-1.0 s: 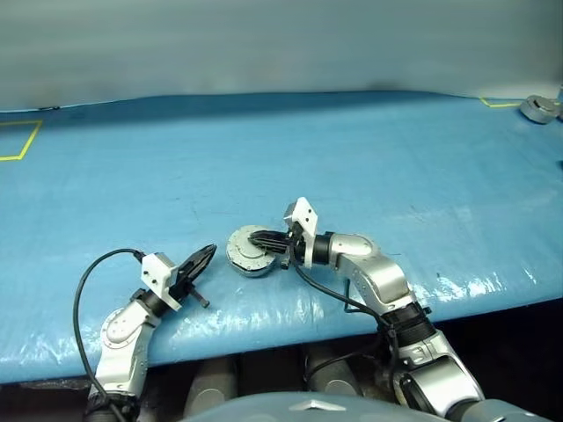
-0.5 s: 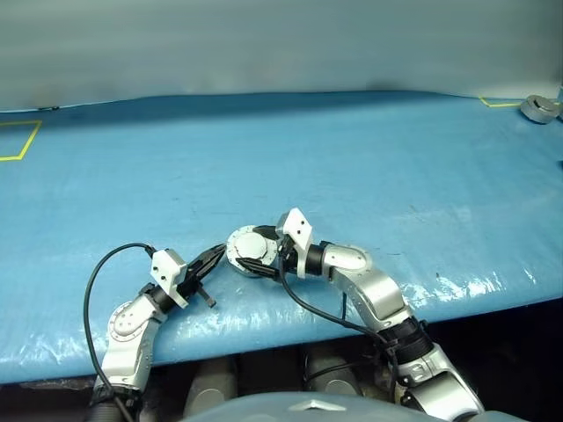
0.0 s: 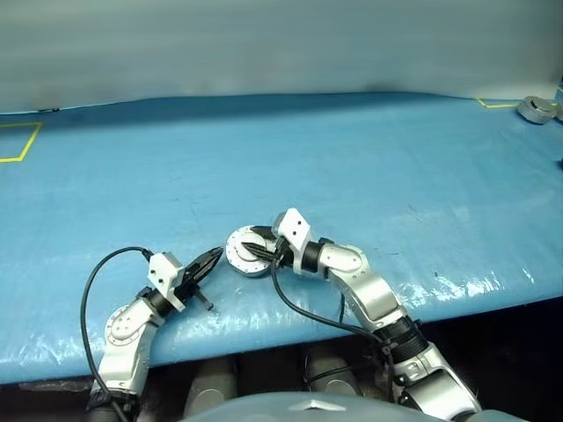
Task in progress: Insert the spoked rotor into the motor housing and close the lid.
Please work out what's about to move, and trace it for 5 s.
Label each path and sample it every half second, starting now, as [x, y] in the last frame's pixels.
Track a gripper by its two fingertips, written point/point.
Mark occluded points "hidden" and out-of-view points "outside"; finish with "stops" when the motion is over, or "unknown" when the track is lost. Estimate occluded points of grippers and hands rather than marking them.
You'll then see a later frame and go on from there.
left gripper: [221, 247]/[223, 250] [212, 245]/[215, 248] [212, 245]/[214, 248] [212, 244]/[214, 248] [212, 245]/[214, 248] [213, 245]/[215, 248] [226, 240]/[228, 244] [233, 244]/[235, 248] [234, 245]/[236, 249] [233, 245]/[235, 249] [230, 252]/[232, 256]
right gripper: [241, 244]/[250, 229] [238, 248]/[248, 231] [234, 254]/[247, 230] [235, 257]/[249, 229] [236, 258]/[248, 230] [238, 258]/[249, 231] [239, 259]/[250, 232] [243, 260]/[257, 232] [248, 260]/[267, 232] [265, 255]/[268, 259] [262, 258]/[267, 265]

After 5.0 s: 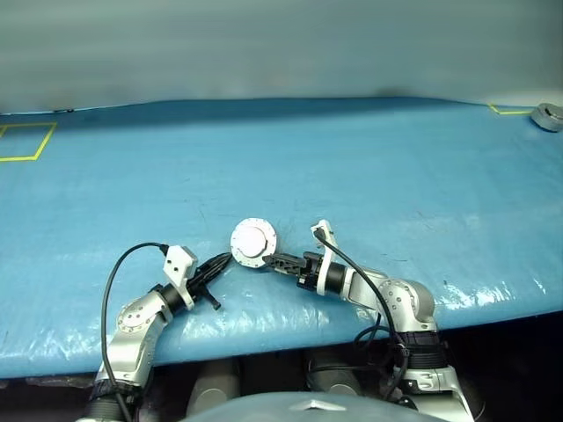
round silver motor housing with lid: [253, 244] [258, 232] [258, 213] [253, 206] [252, 205] [242, 213] [240, 212] [239, 212] [208, 209] [137, 214] [132, 217]
left gripper: [230, 252]/[232, 256] [228, 243]/[230, 246] [229, 227]/[230, 234] [232, 211]/[233, 222] [233, 208]/[234, 220] [247, 212]/[245, 223] [247, 201]/[245, 215] [245, 200]/[244, 215] [212, 197]/[212, 210] [138, 197]/[142, 209] [106, 193]/[93, 217]
right gripper: [262, 258]/[267, 265] [267, 246]/[269, 254] [266, 232]/[270, 240] [263, 228]/[268, 236] [261, 228]/[267, 235] [252, 233]/[259, 241] [253, 231]/[259, 240] [252, 230]/[259, 239] [259, 209]/[265, 220] [267, 226]/[283, 222] [265, 227]/[282, 223]

